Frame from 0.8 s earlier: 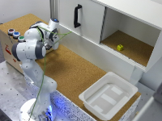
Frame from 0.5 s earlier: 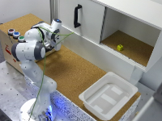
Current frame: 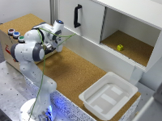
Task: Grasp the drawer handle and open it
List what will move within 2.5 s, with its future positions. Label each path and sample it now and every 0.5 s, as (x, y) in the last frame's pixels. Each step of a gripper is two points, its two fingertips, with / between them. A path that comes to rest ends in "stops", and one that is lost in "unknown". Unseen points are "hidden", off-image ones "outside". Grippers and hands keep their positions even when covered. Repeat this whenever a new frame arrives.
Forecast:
wooden drawer with black handle: (39, 48) (42, 50) (45, 52) (47, 53) stops
gripper: (54, 50)/(52, 48) (57, 52)/(55, 50) (60, 54)/(59, 52) (67, 58)/(64, 54) (68, 58)/(64, 53) (69, 55)/(64, 49)

